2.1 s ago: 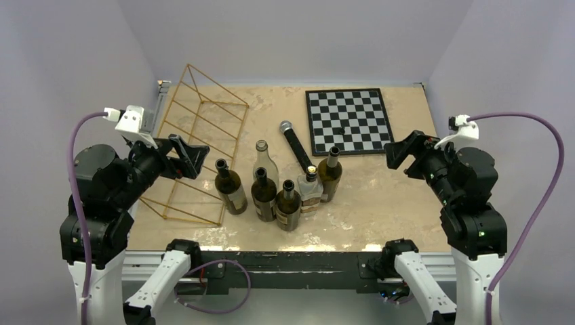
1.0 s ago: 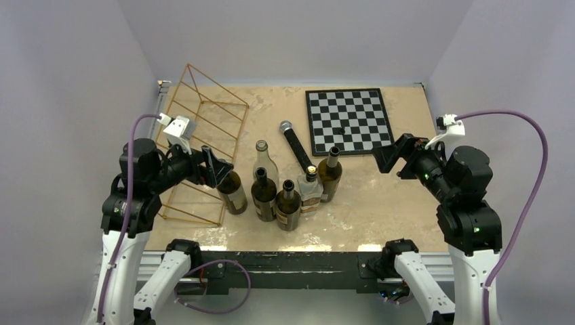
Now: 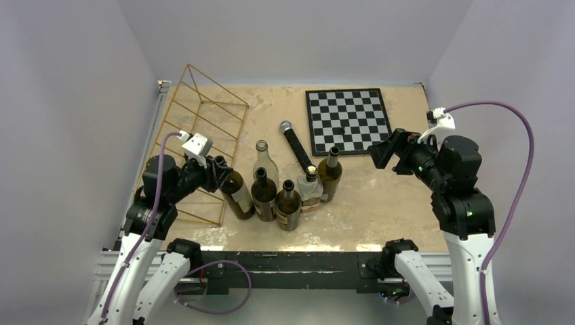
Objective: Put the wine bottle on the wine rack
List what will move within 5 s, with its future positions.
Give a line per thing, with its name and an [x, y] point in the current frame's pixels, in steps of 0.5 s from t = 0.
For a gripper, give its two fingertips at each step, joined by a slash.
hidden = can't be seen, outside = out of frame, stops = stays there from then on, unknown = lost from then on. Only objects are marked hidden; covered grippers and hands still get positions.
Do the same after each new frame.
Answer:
dark green wine bottle with white label: [234, 190] [217, 191] [197, 189] [195, 191] [195, 194] [192, 197] [188, 199] [185, 198] stops
robot's left gripper: [226, 164]/[232, 168] [200, 161]/[209, 162] [173, 162]/[183, 160] [169, 165]/[178, 161] [166, 170]/[175, 166] [158, 176]/[165, 170] [152, 187]/[161, 177] [148, 194]/[162, 178] [165, 171]/[192, 158] [239, 157]/[251, 177] [253, 161]/[265, 179]

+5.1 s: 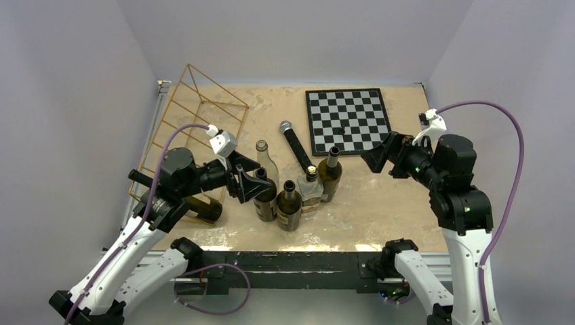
dark green wine bottle: [264, 196] [264, 196] [259, 195] [240, 188] [218, 176] [209, 168] [205, 166] [202, 167] [199, 170] [196, 171] [195, 172]
robot's left gripper: [261, 165]/[271, 183] [265, 170]/[273, 179] [258, 166]/[265, 172] [230, 158]/[239, 162] [197, 137]/[208, 137] [182, 135]/[192, 132] [173, 135]/[182, 131] [169, 140]/[176, 135] [165, 143]/[173, 138] [162, 144]/[170, 139] [159, 146]/[166, 140]

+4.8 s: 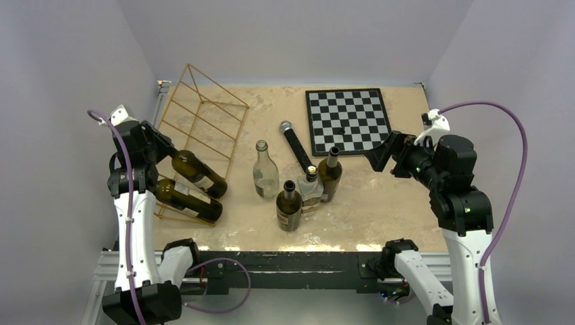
olive wine bottle with brown label: [288, 207] [288, 207] [288, 207] [288, 207] [288, 207] [288, 207] [288, 207] [288, 207] [288, 208] [285, 209] [269, 202]
robot's left gripper: [161, 145]/[168, 139] [159, 155]/[168, 144] [155, 165]/[169, 143] [151, 167]/[166, 143] [191, 132]/[211, 123] [254, 147]/[261, 168] [287, 167]/[291, 192] [294, 176]/[295, 197] [300, 184]/[300, 194] [296, 181]/[297, 189] [274, 168]/[279, 175]

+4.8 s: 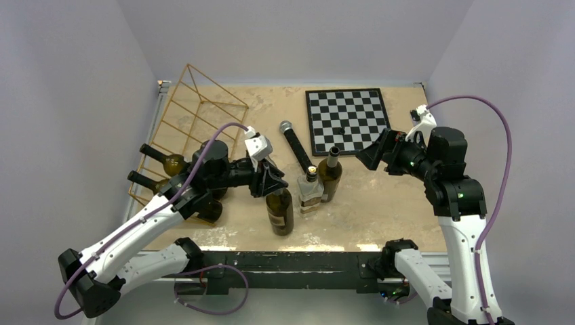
olive wine bottle with brown label: [279, 207] [253, 192] [231, 173] [224, 158] [217, 150] [211, 147] [207, 146] [204, 148] [200, 150] stops
robot's left gripper: [284, 175]/[288, 183] [256, 160]/[263, 166] [231, 141]/[240, 146] [211, 117]/[221, 118] [193, 115]/[201, 112] [180, 117]/[187, 113] [174, 119]/[181, 115] [174, 118]/[181, 114] [166, 125]/[175, 118] [160, 136]/[177, 122] [161, 141]/[179, 127]

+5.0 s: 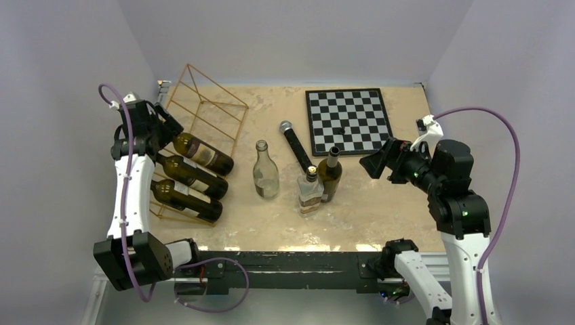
clear glass wine bottle: [265, 172] [265, 172] [265, 172] [265, 172] [265, 172] [264, 171] [261, 166] [258, 151] [241, 136] [221, 124] [214, 125]
robot's left gripper: [162, 142]/[179, 127] [199, 116]/[217, 112] [248, 131]/[263, 152] [256, 136]/[269, 153] [263, 144]/[271, 154] [263, 142]/[270, 150] [254, 138]/[262, 142] [242, 115]/[251, 116] [216, 108]/[225, 106] [194, 100]/[203, 96] [184, 99]/[192, 95]

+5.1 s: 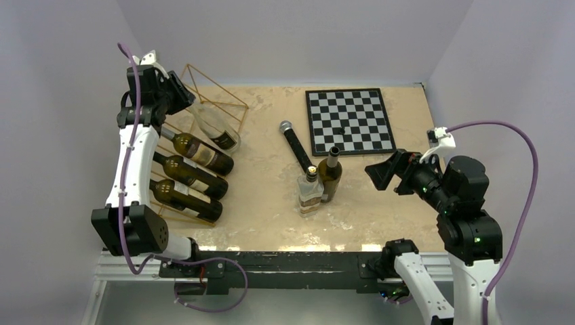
robot's left gripper: [184, 100]/[193, 96] [180, 102]/[189, 97] [182, 104]/[189, 99] [175, 107]/[182, 101] [170, 114]/[178, 106] [168, 116]/[179, 104] [168, 105]/[183, 91] [229, 120]/[244, 131] [280, 163]/[289, 186] [303, 160]/[314, 183] [317, 168]/[322, 191]
robot's right gripper: [367, 167]/[393, 167] [366, 169]/[390, 170] [365, 169]/[390, 170] [365, 170]/[390, 170] [364, 169]/[389, 170] [364, 169]/[388, 170] [364, 172]/[389, 173] [366, 180]/[391, 180] [365, 178]/[389, 177] [366, 172]/[391, 174] [365, 173]/[389, 174]

